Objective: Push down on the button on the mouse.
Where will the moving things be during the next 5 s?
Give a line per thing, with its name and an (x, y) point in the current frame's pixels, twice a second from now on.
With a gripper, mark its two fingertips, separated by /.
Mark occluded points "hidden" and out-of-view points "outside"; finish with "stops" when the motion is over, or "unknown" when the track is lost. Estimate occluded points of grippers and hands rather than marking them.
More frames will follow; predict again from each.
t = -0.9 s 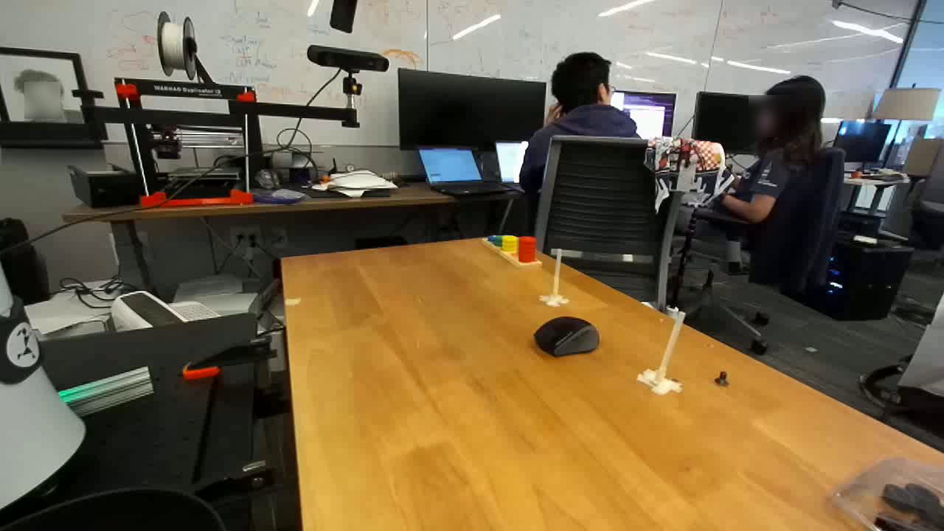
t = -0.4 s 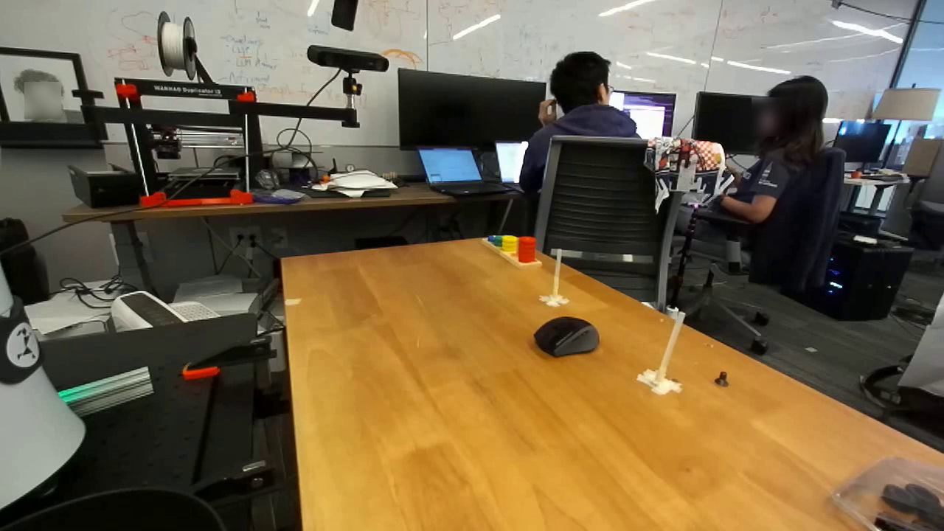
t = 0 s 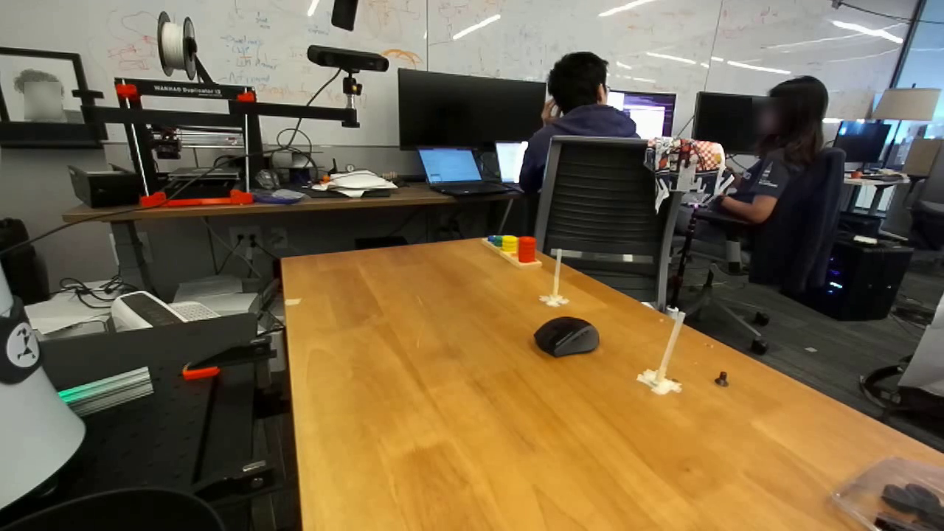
gripper: outside/(342, 26) outside/(347, 36) (410, 42)/(411, 76) (493, 136)/(491, 141) (526, 209)/(526, 209) (547, 272)/(547, 272) (548, 304)/(548, 304) (542, 322)/(542, 322) (546, 341)/(546, 340) (551, 349)/(551, 349) (552, 348)/(552, 348)

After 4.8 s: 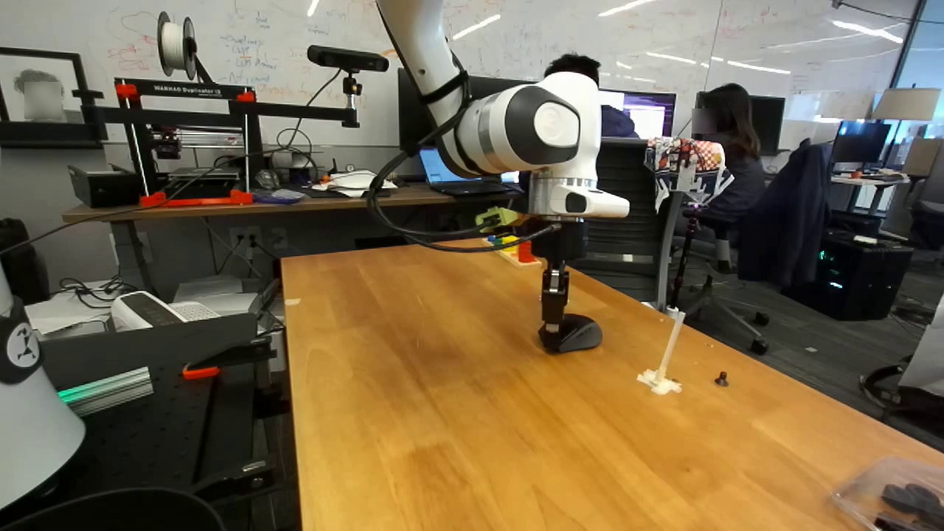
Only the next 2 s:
gripper: (552, 348)/(552, 348) (549, 338)/(549, 338) (547, 252)/(547, 252) (500, 157)/(499, 157) (466, 103)/(462, 104)

